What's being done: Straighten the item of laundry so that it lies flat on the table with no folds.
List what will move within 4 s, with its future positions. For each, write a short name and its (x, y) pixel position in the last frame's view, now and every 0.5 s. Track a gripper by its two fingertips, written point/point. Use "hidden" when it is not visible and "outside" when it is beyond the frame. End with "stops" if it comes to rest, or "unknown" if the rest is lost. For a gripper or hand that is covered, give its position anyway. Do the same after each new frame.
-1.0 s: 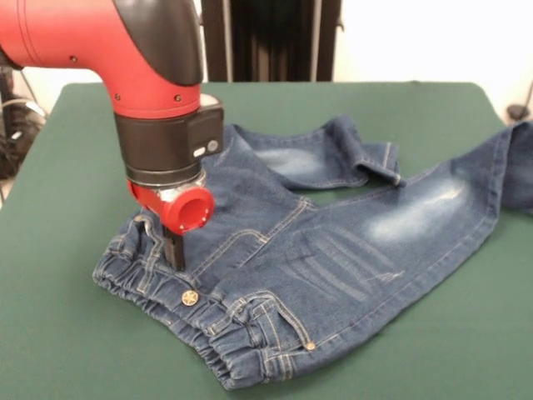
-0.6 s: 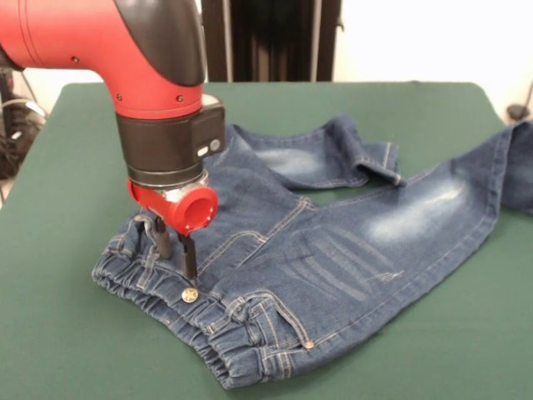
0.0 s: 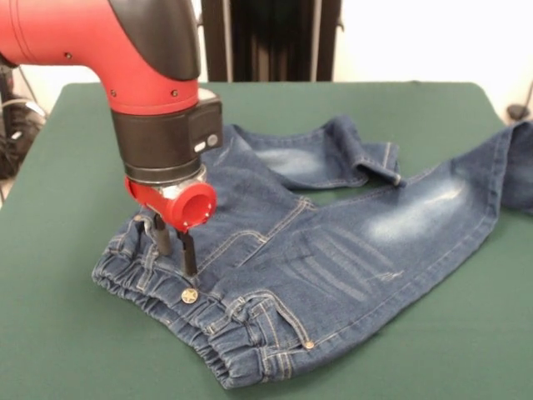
blue jeans: (305, 242) (303, 242) (302, 244) (301, 248) (298, 252) (298, 252) (290, 257) (283, 259) (281, 259)
gripper: (188, 274)/(170, 259) (180, 280)/(163, 264) (182, 297)/(165, 280) (172, 306)/(167, 301) (169, 309)/(166, 306) (168, 310)/(165, 308) (153, 323)/(149, 321) (147, 326)/(142, 325) (129, 321)/(124, 320)

